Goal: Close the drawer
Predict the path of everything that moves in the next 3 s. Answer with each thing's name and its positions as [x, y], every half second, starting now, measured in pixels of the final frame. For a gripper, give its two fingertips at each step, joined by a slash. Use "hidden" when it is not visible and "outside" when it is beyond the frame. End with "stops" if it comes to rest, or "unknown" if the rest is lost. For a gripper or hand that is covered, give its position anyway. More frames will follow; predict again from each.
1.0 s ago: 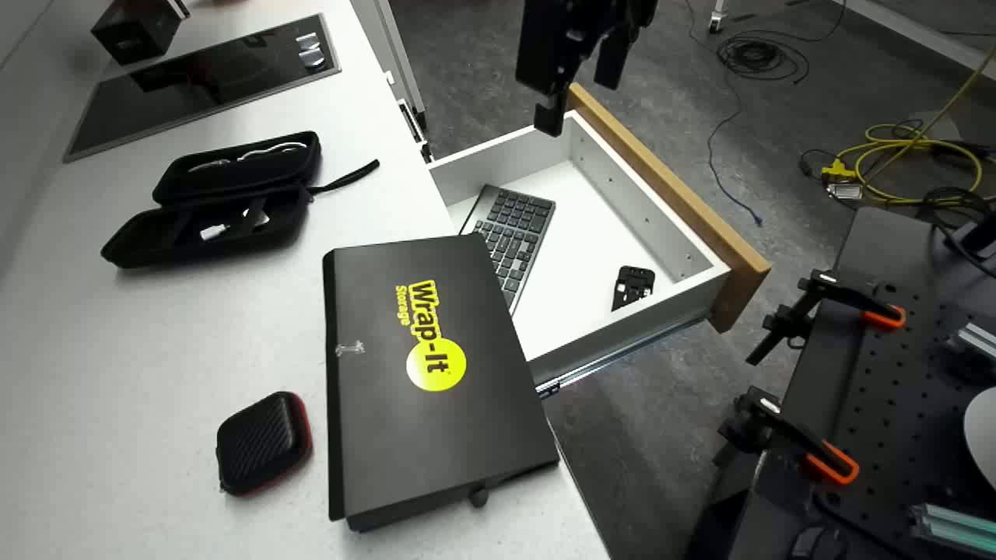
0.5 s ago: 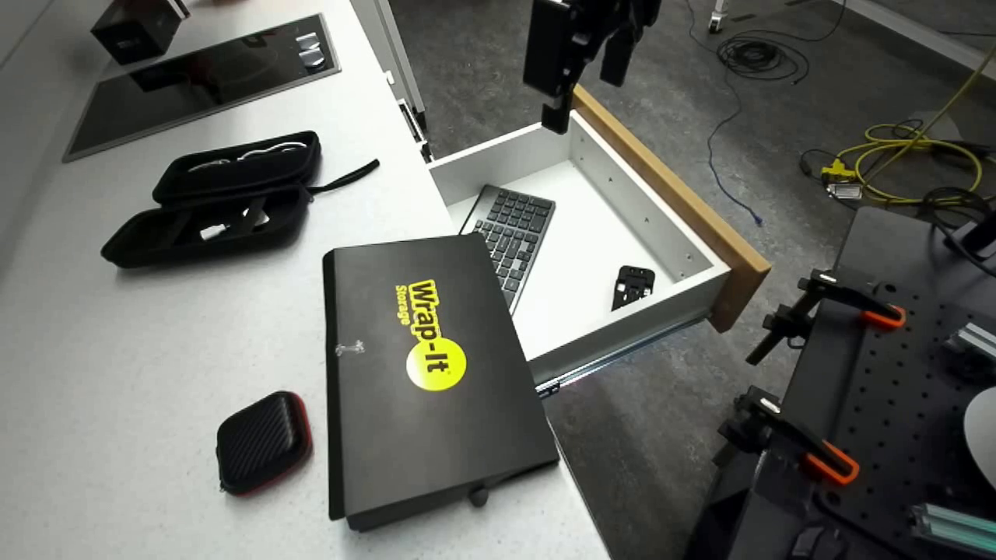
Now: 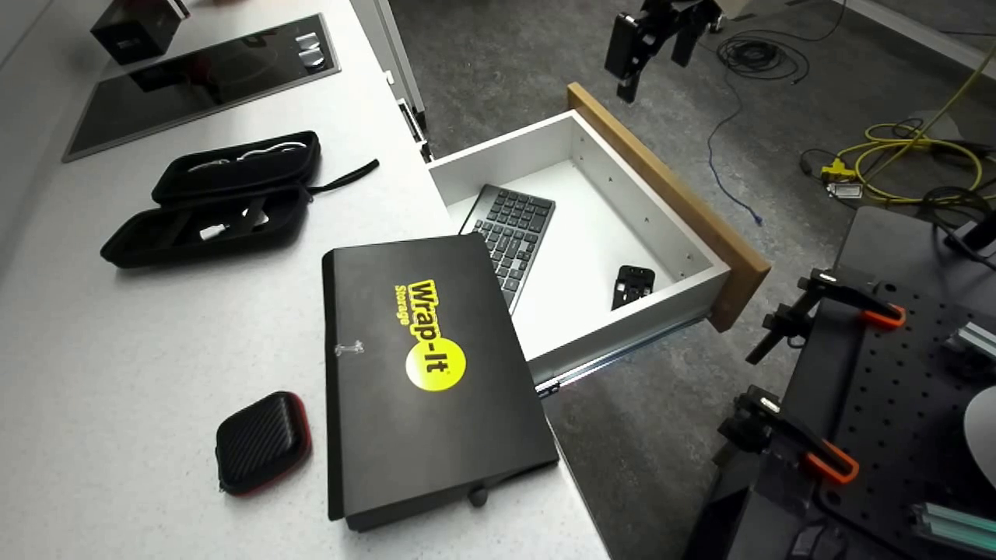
white drawer with wooden front: [585, 243] [585, 243] [585, 243] [585, 243] [556, 253] [489, 278] hidden
gray keyboard: [496, 257] [496, 257] [496, 257] [496, 257] [466, 270] hidden hidden
small black device: [632, 291] [632, 291] [632, 291] [632, 291] [597, 306] hidden hidden
robot gripper: [626, 100]/[680, 62] [668, 107]/[723, 79] [675, 109]/[731, 75] [659, 136]/[715, 111] [609, 164]/[661, 154] [531, 207]/[581, 199] [475, 233]/[523, 225]

